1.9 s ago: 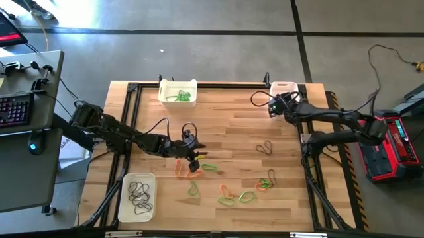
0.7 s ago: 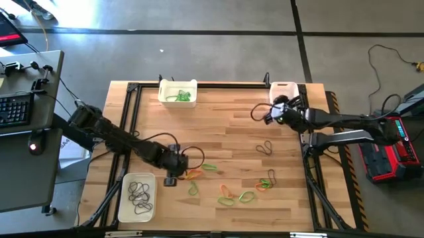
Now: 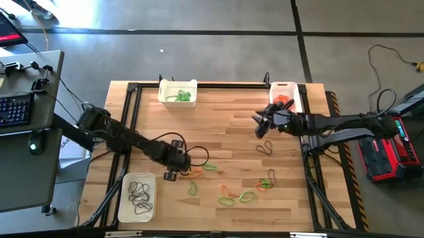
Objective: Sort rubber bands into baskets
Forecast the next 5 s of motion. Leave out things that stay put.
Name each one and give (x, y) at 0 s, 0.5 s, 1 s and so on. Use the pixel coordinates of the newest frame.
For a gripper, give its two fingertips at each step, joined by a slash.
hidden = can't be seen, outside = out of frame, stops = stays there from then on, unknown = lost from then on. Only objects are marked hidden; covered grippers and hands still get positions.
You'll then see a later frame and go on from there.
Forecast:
orange rubber band: hidden hidden (197, 167) (206, 161) (215, 153) hidden hidden hidden hidden hidden (283, 102)
robot's left gripper: (181, 159)/(179, 165) (183, 165)/(183, 165) (196, 161)/(196, 161) (205, 153)/(205, 153) (214, 145)/(214, 145) (217, 145)/(217, 146) (222, 145)/(222, 150) (218, 139)/(219, 144) stops
robot's right gripper: (253, 116)/(256, 113) (249, 131)/(249, 131) (244, 148)/(244, 147) (232, 156)/(233, 150) (218, 155)/(220, 148) (213, 148)/(214, 147) (224, 141)/(224, 141) (267, 106)/(267, 106) (287, 101)/(287, 101) (287, 102)/(292, 100) (270, 111)/(276, 107)

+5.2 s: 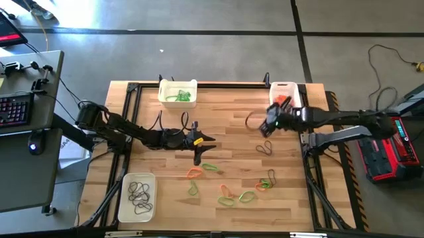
black rubber band: (264, 148) hidden hidden hidden hidden hidden hidden hidden (226, 155) (219, 159) (219, 159)
robot's left gripper: (215, 140)/(216, 146) (216, 143)/(216, 148) (216, 143)/(216, 148) (216, 144)/(216, 149) (215, 153)/(215, 158) (215, 152)/(215, 157) (215, 150)/(215, 155) (216, 150)/(216, 155) (218, 150)/(218, 158) (222, 149)/(222, 158) (223, 155)/(223, 156)
robot's right gripper: (264, 121)/(270, 117) (259, 147)/(265, 143) (262, 153)/(267, 148) (260, 153)/(260, 153) (250, 152)/(250, 152) (263, 155)/(266, 150) (261, 155)/(262, 155) (239, 155)/(239, 155) (227, 155)/(227, 155) (224, 160)/(224, 160) (223, 161)/(223, 161)

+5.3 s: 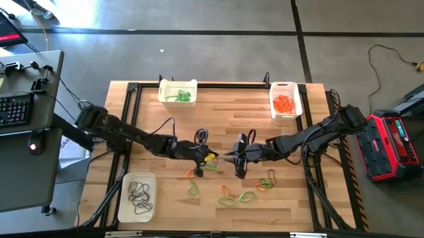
black rubber band: (219, 159) (188, 180) (161, 201) (145, 204) (142, 200) (141, 196) hidden hidden hidden (144, 194) (144, 194)
robot's left gripper: (219, 155)/(219, 155) (191, 172)/(191, 172) (162, 193)/(162, 193) (135, 192)/(135, 192) (133, 188)/(133, 188) (125, 185)/(125, 185) (141, 195)/(141, 196) (145, 191)/(145, 198) (166, 181)/(167, 188) (197, 163)/(197, 171) (204, 159)/(203, 169)
robot's right gripper: (224, 159)/(225, 156) (224, 159)/(226, 152) (223, 152)/(223, 150) (222, 151)/(222, 151) (222, 151)/(222, 151) (223, 151)/(223, 151) (223, 151)/(223, 151) (226, 153)/(227, 147) stops

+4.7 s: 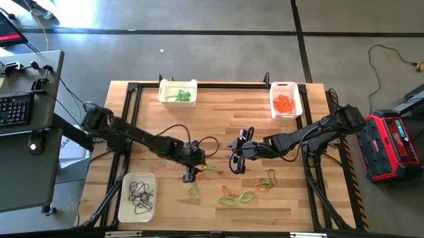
green rubber band: (209, 167) (209, 167) (209, 167) (198, 131) (186, 95) (185, 95) hidden (185, 96) stops
robot's left gripper: (201, 161)/(201, 170) (204, 160)/(203, 170) (205, 165)/(205, 165) (200, 137)/(200, 137) (182, 94)/(182, 94) (179, 95)/(179, 96) (188, 103)/(191, 108) (193, 147)/(194, 153) (187, 168)/(188, 176) (187, 170)/(189, 177) (192, 170)/(192, 170)

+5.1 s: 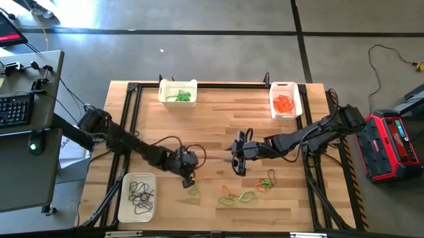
orange rubber band: (194, 171) hidden (219, 157) (243, 133) (268, 112) (282, 102) stops
robot's left gripper: (196, 168)/(196, 168) (213, 156)/(213, 156) (216, 155)/(216, 156) (217, 149)/(219, 157) (217, 148)/(219, 156) (216, 143)/(218, 148) (215, 152)/(215, 152) (201, 175)/(201, 175) (193, 177)/(191, 182) (192, 179)/(190, 184) (192, 182)/(192, 182)
robot's right gripper: (225, 160)/(225, 151) (219, 162)/(220, 153) (220, 152)/(220, 152) (240, 131)/(240, 131) (281, 101)/(281, 101) (290, 93)/(290, 93) (286, 96)/(286, 96) (282, 100)/(285, 99) (280, 100)/(288, 95) (277, 96)/(286, 92) (277, 94)/(286, 90)

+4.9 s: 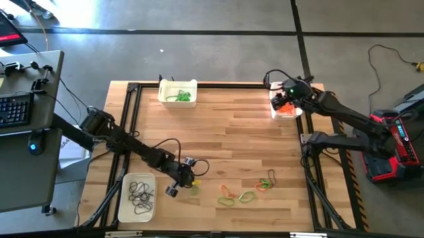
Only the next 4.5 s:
green rubber band: (194, 188) (191, 153) (184, 99) stops
robot's left gripper: (191, 185)/(191, 185) (197, 151)/(197, 151) (181, 103)/(181, 103) (176, 91)/(176, 91) (184, 94)/(186, 97) (198, 109)/(199, 115) (204, 133)/(203, 139) (207, 138)/(206, 144) stops
robot's right gripper: (277, 94)/(286, 90) (274, 97)/(283, 92) (268, 103)/(275, 97) (264, 107)/(271, 100) (259, 116)/(264, 108) (249, 144)/(251, 134) (256, 179)/(255, 169) (264, 184)/(265, 178) (260, 188)/(260, 181) (253, 190)/(253, 183)

